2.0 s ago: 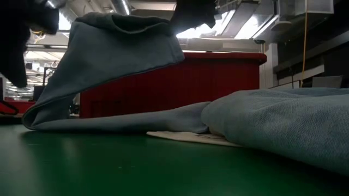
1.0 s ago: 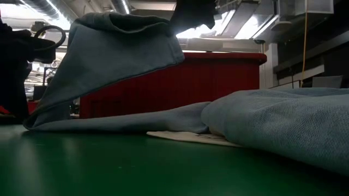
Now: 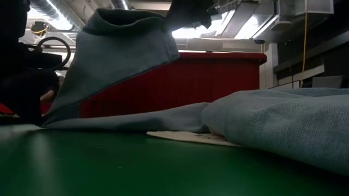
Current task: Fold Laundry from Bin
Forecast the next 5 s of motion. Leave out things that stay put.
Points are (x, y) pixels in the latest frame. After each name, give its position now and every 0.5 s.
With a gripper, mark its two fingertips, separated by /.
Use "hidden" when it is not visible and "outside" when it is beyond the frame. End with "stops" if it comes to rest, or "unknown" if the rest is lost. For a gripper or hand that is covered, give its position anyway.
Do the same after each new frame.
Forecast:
left gripper: (37, 125)/(42, 121) (44, 124)/(49, 120) (52, 119)/(58, 116) (55, 116)/(61, 112) (70, 100)/(77, 97) (80, 91)/(86, 88) (80, 90)/(86, 87) (78, 94)/(85, 91) (71, 93)/(78, 91) (64, 92)/(71, 90) (72, 85)/(78, 82)
right gripper: (162, 26)/(166, 32) (162, 25)/(166, 31) (162, 22)/(165, 27) (160, 16)/(164, 20) (155, 6)/(158, 11) outside outside outside outside outside outside

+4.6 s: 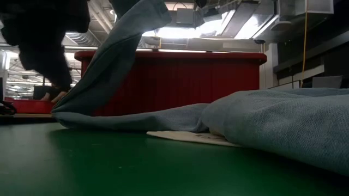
light blue jeans: (217, 105) (217, 105) (217, 105) (217, 105) (217, 105) (217, 104) (215, 104) (213, 104) (210, 104) (202, 102) (194, 105)
left gripper: (62, 91)/(69, 90) (74, 83)/(81, 81) (86, 74)/(92, 71) (89, 62)/(95, 58) (88, 59)/(93, 55) (87, 83)/(93, 80) (79, 92)/(85, 89) (71, 102)/(77, 98) (65, 108)/(71, 104) (50, 100)/(56, 98) (29, 93)/(36, 92)

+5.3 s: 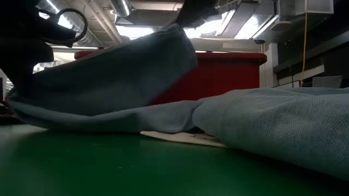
light blue jeans: (192, 108) (196, 115) (202, 120) (203, 120) (203, 120) (202, 121) (201, 121) stops
left gripper: (22, 96)/(29, 95) (19, 101)/(26, 100) (26, 91)/(32, 90) (45, 73)/(51, 72) (68, 75)/(74, 74) (56, 97)/(69, 96) (48, 104)/(60, 103) (43, 102)/(52, 101) (33, 97)/(39, 96) (22, 95)/(27, 94) (25, 99)/(30, 98)
right gripper: (174, 23)/(179, 27) (204, 67)/(210, 68) (229, 88)/(236, 88) (243, 95)/(251, 95) (243, 95)/(251, 95) (243, 95)/(251, 95) (242, 95)/(249, 95) (231, 93)/(238, 93) (215, 89)/(221, 89) (212, 86)/(219, 87) (219, 87)/(226, 88)

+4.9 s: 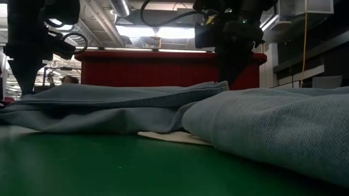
left gripper: (25, 99)/(31, 99) (24, 97)/(29, 97) (10, 90)/(16, 90) (0, 102)/(2, 101) (1, 119)/(12, 117) (2, 125)/(13, 123) (2, 125)/(13, 123) (1, 112)/(6, 111) (0, 99)/(0, 97) outside outside
right gripper: (220, 87)/(227, 88) (214, 87)/(221, 87) (210, 85)/(219, 85) (198, 75)/(205, 76) (161, 46)/(165, 51) (135, 54)/(141, 60) (122, 99)/(132, 104) (131, 107)/(140, 111) (139, 114)/(147, 117) (139, 115)/(147, 118) (134, 110)/(143, 113)

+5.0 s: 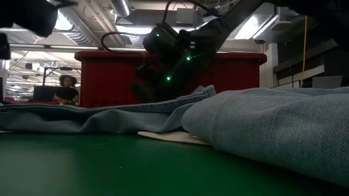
left gripper: outside (13, 74)/(20, 73) (35, 105)/(42, 103) (23, 120)/(35, 119) (28, 118)/(36, 117) (27, 118)/(34, 117) (27, 117)/(35, 116) (31, 112)/(39, 111) (35, 108)/(42, 107) (37, 106)/(45, 105) outside
right gripper: (134, 110)/(143, 113) (115, 89)/(123, 95) (97, 107)/(108, 108) (98, 126)/(105, 126) (90, 111)/(97, 112) (46, 60)/(56, 66) (54, 98)/(67, 102) (55, 102)/(67, 105) (56, 105)/(67, 108) stops

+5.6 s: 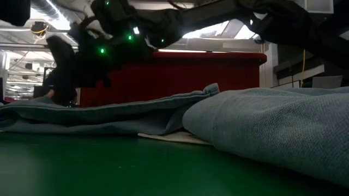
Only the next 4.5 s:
left gripper: outside outside (0, 117)/(5, 115) (0, 115)/(1, 114) (1, 117)/(3, 115) (2, 120)/(8, 118) (3, 124)/(13, 121) outside outside (1, 72)/(8, 72)
right gripper: (55, 107)/(66, 109) (60, 114)/(72, 116) (65, 119)/(76, 121) (66, 120)/(77, 122) (66, 121)/(78, 122) (67, 121)/(79, 122) (68, 121)/(80, 122) (68, 120)/(79, 122) (67, 119)/(79, 121) (58, 110)/(68, 112)

